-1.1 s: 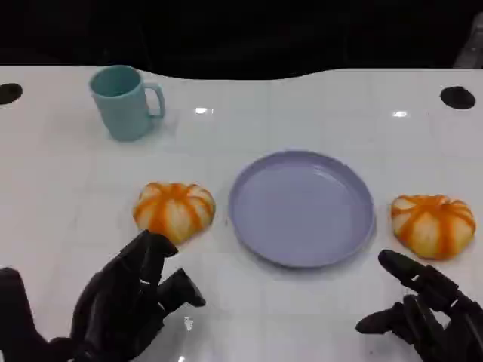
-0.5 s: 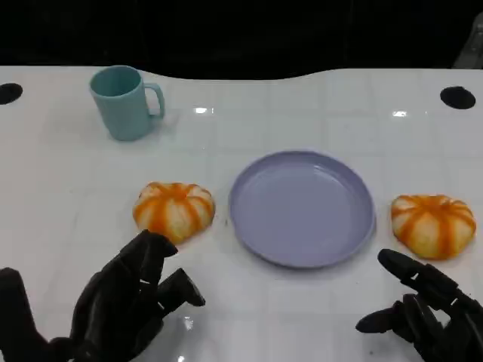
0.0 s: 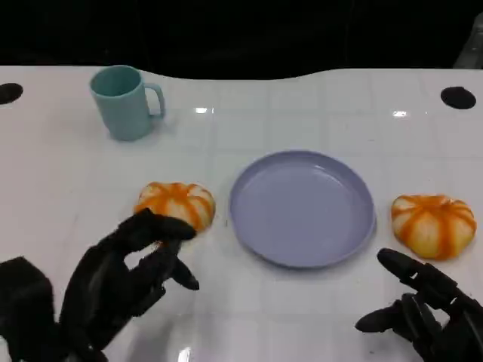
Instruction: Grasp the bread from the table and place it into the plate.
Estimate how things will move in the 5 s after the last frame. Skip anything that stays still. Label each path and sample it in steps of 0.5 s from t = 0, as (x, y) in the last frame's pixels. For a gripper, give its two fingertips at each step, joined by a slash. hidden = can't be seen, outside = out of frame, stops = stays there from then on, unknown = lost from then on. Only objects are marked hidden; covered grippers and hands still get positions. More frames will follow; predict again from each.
orange striped bread bun: (174, 213) (174, 213) (174, 213) (174, 213) (174, 213) (174, 213) (174, 213) (173, 206) (190, 166) (251, 150) (292, 184)
left gripper: (197, 287)/(194, 233) (207, 271)/(210, 215) (191, 242)/(206, 168) (176, 242)/(208, 156) (168, 245)/(204, 174) (169, 241)/(198, 189) (171, 238)/(195, 192) (171, 230)/(192, 186) (187, 193)/(203, 146) (242, 177)/(268, 133) (277, 208)/(312, 169)

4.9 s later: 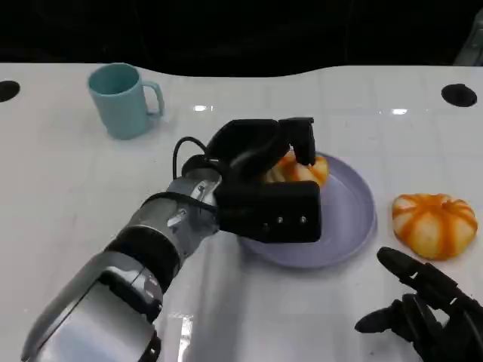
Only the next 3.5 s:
orange striped bread bun: (290, 177) (303, 210) (306, 227) stops
left gripper: (275, 204)/(308, 164) (282, 224)/(330, 189) (280, 210)/(333, 155) (285, 163)/(304, 118) (239, 192)/(224, 137) (211, 244)/(182, 187) (209, 292)/(178, 234) (211, 295)/(181, 238)

